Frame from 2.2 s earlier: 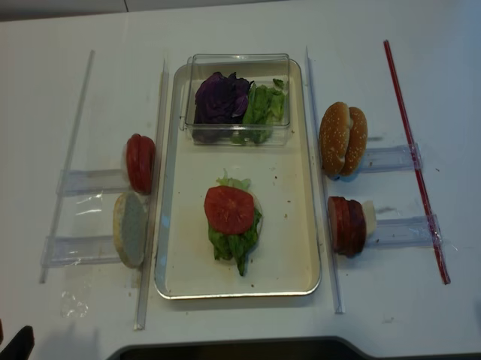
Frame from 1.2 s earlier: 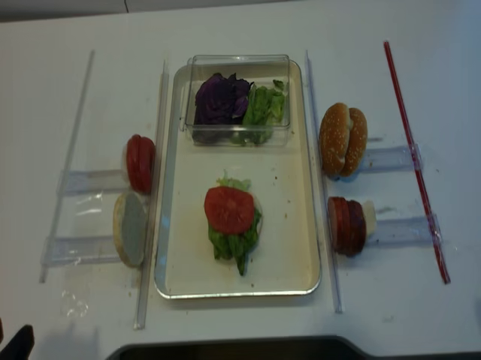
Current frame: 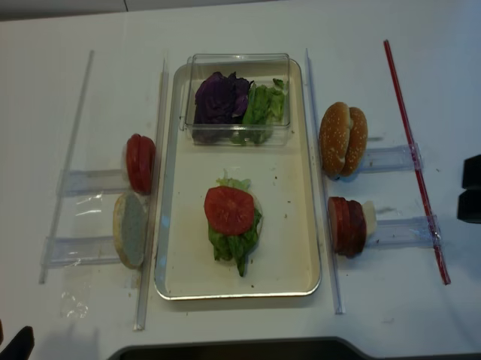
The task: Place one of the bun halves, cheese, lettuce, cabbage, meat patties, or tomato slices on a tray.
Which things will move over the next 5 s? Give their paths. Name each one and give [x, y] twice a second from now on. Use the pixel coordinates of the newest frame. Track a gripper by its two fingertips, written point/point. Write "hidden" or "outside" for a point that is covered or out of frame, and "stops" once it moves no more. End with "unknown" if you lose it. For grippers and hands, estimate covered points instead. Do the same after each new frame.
robot's right gripper: outside [437, 219]/[474, 228] [380, 220]/[417, 224] [350, 224]/[386, 227] [326, 222]/[361, 223] [313, 216]/[346, 216] [306, 210]/[339, 210] [309, 214]/[341, 214] [305, 216]/[336, 217] [317, 219]/[340, 218] [330, 219]/[339, 219]

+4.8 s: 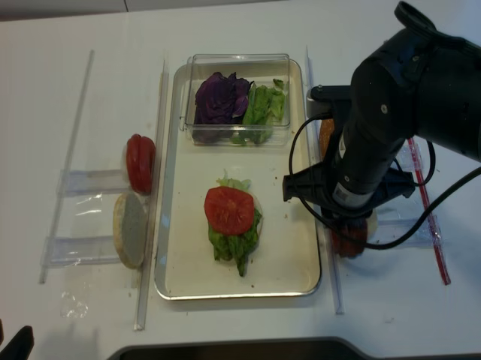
round pink meat slice: [337, 227] [338, 224] [338, 221] [337, 208] [318, 185] [287, 185] [261, 192] [235, 199] [220, 202] [222, 202] [225, 203]
robot's right gripper: [326, 219]/[340, 218] [333, 220]/[340, 220] [343, 217]/[350, 216] [342, 202]/[350, 202] [329, 184]/[337, 184] [252, 182]/[260, 182] [200, 206]/[208, 206] [192, 177]/[198, 179] [195, 196]/[200, 198] [200, 193]/[206, 194] [209, 194]/[214, 195]

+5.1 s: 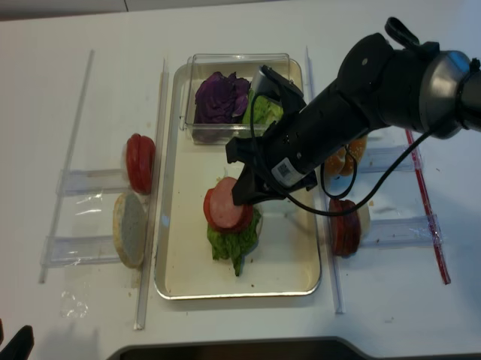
robot's right gripper: [208, 194]/[215, 196] [212, 196]/[222, 198] [212, 196]/[226, 199] [220, 198]/[249, 201] [246, 184]/[278, 184] [294, 149]/[330, 145] [326, 117]/[363, 112] [422, 76]/[463, 76] [467, 130]/outside outside outside

